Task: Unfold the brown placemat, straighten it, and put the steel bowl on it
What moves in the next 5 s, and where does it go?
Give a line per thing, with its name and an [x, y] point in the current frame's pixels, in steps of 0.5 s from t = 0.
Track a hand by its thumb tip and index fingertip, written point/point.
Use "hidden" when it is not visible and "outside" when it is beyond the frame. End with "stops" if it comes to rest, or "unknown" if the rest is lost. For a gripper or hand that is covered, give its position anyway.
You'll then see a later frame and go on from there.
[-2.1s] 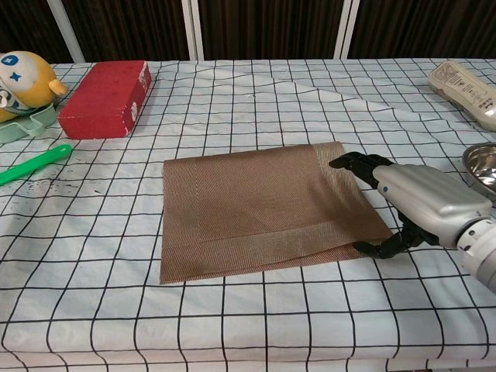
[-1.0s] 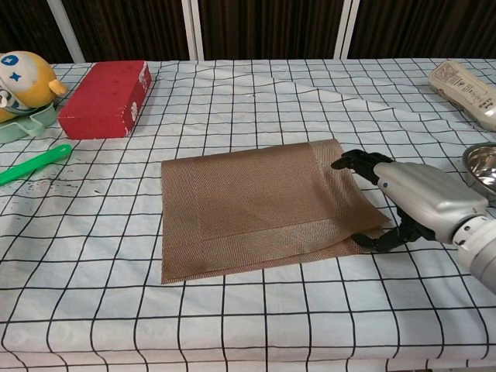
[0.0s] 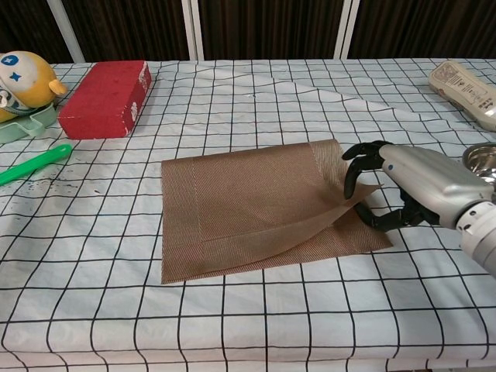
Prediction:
brown woven placemat: [262, 208] [262, 208] [276, 219] [291, 230] [291, 206] [291, 171] [304, 182] stops
right robot hand: [357, 205]/[348, 197] [361, 198]/[353, 195] [380, 215]/[370, 217] [397, 214]/[384, 217] [390, 114]/[380, 114] [382, 38]/[379, 23] [374, 53]/[376, 0] [404, 64]/[411, 0] [474, 97]/[494, 23] outside outside

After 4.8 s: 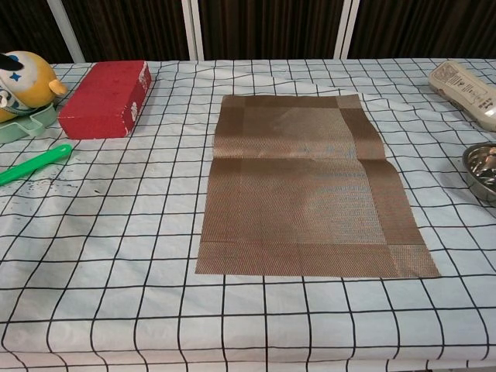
left robot hand: [20, 67]/[31, 0] [122, 190]/[171, 108] [182, 263]/[250, 178] [194, 276]/[261, 197] [203, 273]/[265, 204] [221, 257]/[266, 207] [233, 242]/[270, 197] [234, 235]/[257, 203] [231, 227]/[249, 210] [230, 212]/[239, 208] [224, 210]/[231, 210]

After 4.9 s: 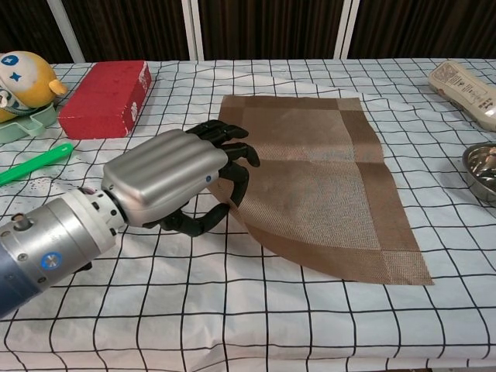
brown woven placemat: [304, 184] [298, 202] [274, 215] [216, 211] [176, 195] [175, 195] [178, 200] stops
left robot hand: [228, 206]/[234, 205] [210, 225]/[217, 228] [160, 215]/[169, 219] [82, 156]/[92, 159] [49, 119]/[63, 117] outside outside outside outside outside outside
right robot hand: outside outside outside outside outside outside outside outside [393, 119]/[346, 38] [363, 149]/[320, 80] [342, 164]/[304, 99]

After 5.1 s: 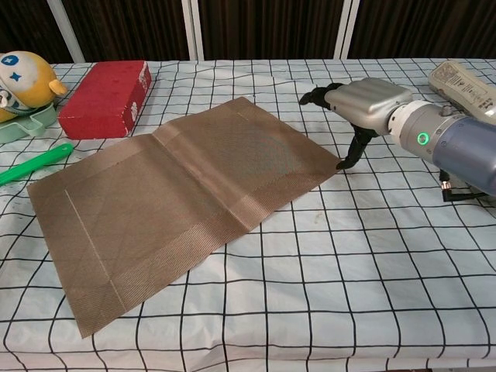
brown woven placemat: [178, 200] [178, 200] [178, 200] [178, 200] [178, 200] [178, 200] [177, 200] [175, 200] [171, 198] stops
right robot hand: [338, 167]/[301, 102] [342, 174]/[304, 112] [342, 176]/[303, 118] [336, 177]/[295, 115] [332, 182]/[293, 121] [329, 184]/[293, 124] [321, 183]/[288, 120] [315, 183]/[286, 118] [310, 174]/[288, 128] [305, 166]/[292, 147] [304, 159]/[298, 157]

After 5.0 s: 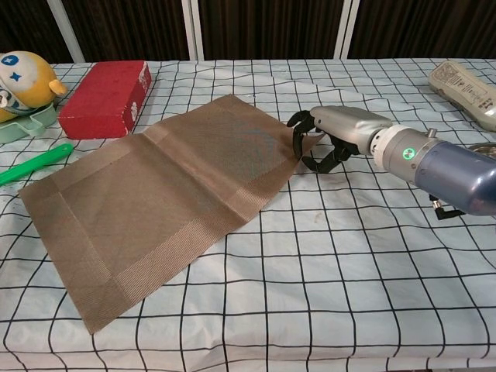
brown woven placemat: [169, 198] [181, 200] [217, 210] [240, 219] [233, 218] [229, 218] [236, 217] stops
left robot hand: outside outside outside outside outside outside outside outside [133, 181]/[174, 119] [176, 182]/[215, 138] [220, 191]/[257, 162]
right robot hand: [304, 159]/[298, 157] [314, 145]/[308, 155] [362, 151]/[353, 161] [394, 170]/[382, 183] [386, 184]/[373, 197] [366, 212]/[360, 156] [428, 157]/[433, 62] outside outside outside outside

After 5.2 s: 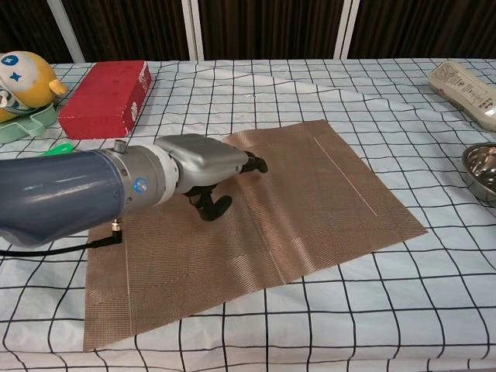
brown woven placemat: [236, 217] [236, 217] [236, 217] [236, 217] [238, 218] [242, 222] [245, 225] stops
left robot hand: [229, 199]/[264, 170] [236, 201]/[270, 171] [236, 203]/[266, 174] [235, 212]/[268, 183] [231, 213]/[270, 186] [229, 217]/[274, 192] [225, 218]/[277, 199] [220, 217]/[274, 202] [218, 218]/[273, 203] [185, 201]/[240, 160] [104, 148]/[158, 56]

